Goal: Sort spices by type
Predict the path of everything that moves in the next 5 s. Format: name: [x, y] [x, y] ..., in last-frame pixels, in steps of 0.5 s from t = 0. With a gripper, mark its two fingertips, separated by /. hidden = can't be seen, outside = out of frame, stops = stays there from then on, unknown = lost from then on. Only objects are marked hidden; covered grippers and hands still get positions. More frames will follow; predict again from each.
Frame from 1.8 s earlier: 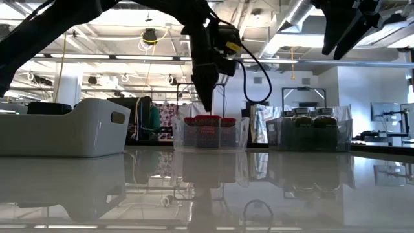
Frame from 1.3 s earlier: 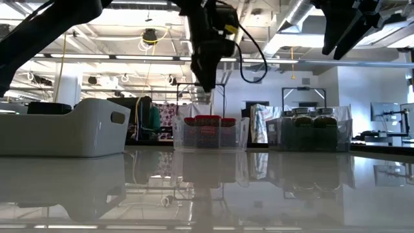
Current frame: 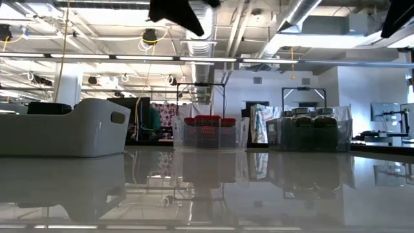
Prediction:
dark green black pepper tin: hidden hidden hidden hidden hidden hidden hidden [240, 89] [233, 106] [226, 123] [223, 129]
robot's left gripper: [197, 38]/[208, 17] [173, 26]/outside [153, 37]/[147, 20] [154, 38]/[147, 20] [153, 38]/[148, 19] [152, 38]/[149, 18] [151, 41]/[152, 19] [146, 46]/[147, 25] [126, 61]/[121, 45] [136, 58]/[133, 42] [183, 55]/[180, 37]
robot's right gripper: [371, 44]/[369, 55] [348, 17]/[347, 41] [392, 56]/[390, 66] outside outside outside [368, 81]/[364, 89] [236, 86]/[238, 93] [208, 116]/[214, 122] [246, 53]/[250, 64] [312, 46]/[314, 63]

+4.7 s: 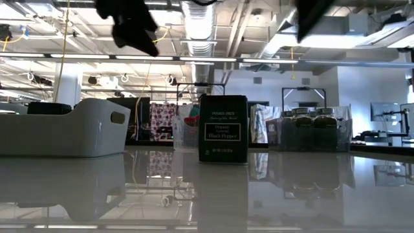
dark green black pepper tin: [223, 129] [223, 129] [223, 129] [223, 129] [223, 129] [223, 129] [217, 109] [154, 76] [75, 69] [41, 91] [32, 109]
robot's left gripper: [152, 52]/[150, 33] [205, 55]/[203, 39] [228, 85]/[229, 76] [213, 112]/[213, 108] [213, 125]/[212, 123] [213, 126]/[212, 126] [212, 118]/[212, 116] [164, 64]/[159, 60] [81, 57]/[74, 52] [49, 82]/[39, 80] [40, 94]/[28, 93]
robot's right gripper: [277, 46]/[280, 59] [326, 52]/[324, 67] [356, 72]/[347, 86] [379, 73]/[361, 88] [379, 74]/[360, 89] [376, 74]/[359, 88] [366, 75]/[352, 89] [316, 49]/[311, 71] [284, 57]/[290, 76] [272, 63]/[283, 80] [266, 66]/[279, 83]

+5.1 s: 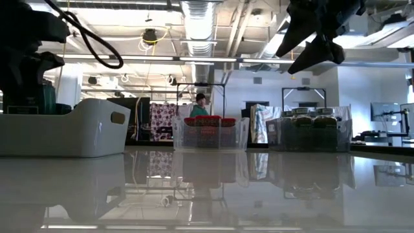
dark green black pepper tin: [30, 112] [30, 114] [27, 122] [28, 124] stops
robot's left gripper: [38, 97]/[26, 97] [38, 99]/[25, 98] [35, 107]/[22, 107] [35, 110]/[23, 110] [36, 110]/[22, 110] [36, 110]/[22, 110] [37, 110]/[22, 109] [39, 110]/[23, 108] [44, 101]/[26, 98] [49, 75]/[31, 70] [77, 26]/[61, 12]
robot's right gripper: [266, 67]/[278, 83] [265, 67]/[278, 83] [265, 67]/[278, 83] [265, 67]/[278, 83] [265, 67]/[278, 83] [265, 67]/[278, 83] [265, 67]/[278, 83] [265, 67]/[278, 83] [265, 67]/[278, 83] [265, 67]/[278, 83] [299, 81]/[318, 91]

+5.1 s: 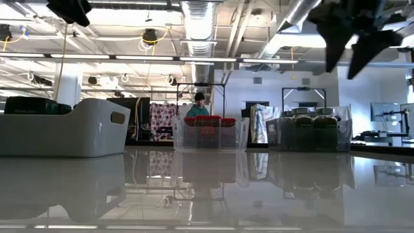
dark green black pepper tin: hidden hidden hidden hidden hidden hidden hidden [173, 23] [185, 57] [185, 103] [180, 125]
robot's left gripper: [84, 21]/[69, 6] [84, 20]/[72, 4] [84, 20]/[72, 4] [84, 21]/[70, 6] [87, 22]/[74, 9] [87, 22]/[75, 9] [87, 24]/[74, 12] [67, 34]/[53, 20] [67, 46]/[56, 34] [68, 54]/[57, 43] [68, 61]/[57, 52]
robot's right gripper: [312, 83]/[334, 91] [372, 91]/[404, 90] [386, 103]/outside [405, 123]/outside [405, 141]/outside [406, 140]/outside [341, 109]/[356, 111] [214, 32]/[222, 42] [166, 36]/[174, 43] [167, 105]/[173, 107] [163, 97]/[174, 101]

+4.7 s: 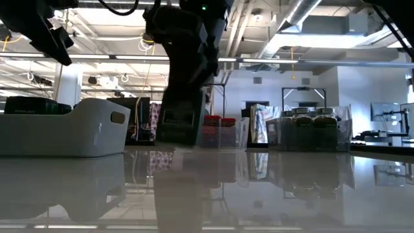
dark green black pepper tin: [180, 118] [180, 129] [180, 129] [180, 129] [180, 129] [180, 129] [180, 129] [180, 129] [177, 120] [155, 83] [96, 78]
robot's left gripper: [68, 57]/[57, 47] [79, 55]/[69, 44] [122, 48]/[116, 39] [183, 57]/[179, 50] [188, 100]/[183, 97] [186, 103]/[180, 100] [178, 122]/[172, 122] [183, 119]/[179, 117] [173, 120]/[169, 119] [153, 71]/[149, 67] [96, 63]/[89, 59]
robot's right gripper: [162, 112]/[171, 114] [188, 82]/[197, 87] [276, 87]/[282, 92] [317, 84]/[321, 91] [324, 87]/[324, 92] [323, 88]/[323, 92] [319, 88]/[319, 92] [319, 88]/[319, 92] [318, 87]/[318, 92] [306, 80]/[308, 87] [281, 76]/[288, 86]

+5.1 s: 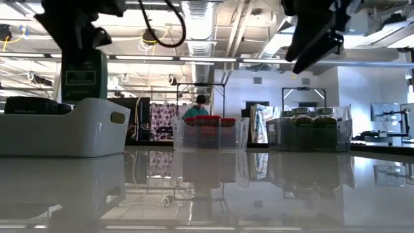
dark green black pepper tin: [84, 77] [76, 106] [77, 118] [75, 123] stops
robot's left gripper: [89, 68]/[82, 64] [82, 94]/[72, 92] [83, 105]/[74, 104] [82, 111]/[73, 110] [83, 111]/[74, 111] [81, 114]/[72, 114] [82, 117]/[70, 117] [93, 106]/[81, 104] [96, 96]/[85, 94] [123, 57]/[112, 53] [116, 58]/[107, 52]
robot's right gripper: [275, 74]/[284, 85] [257, 69]/[269, 82] [255, 68]/[267, 81] [255, 69]/[267, 81] [255, 68]/[267, 81] stops

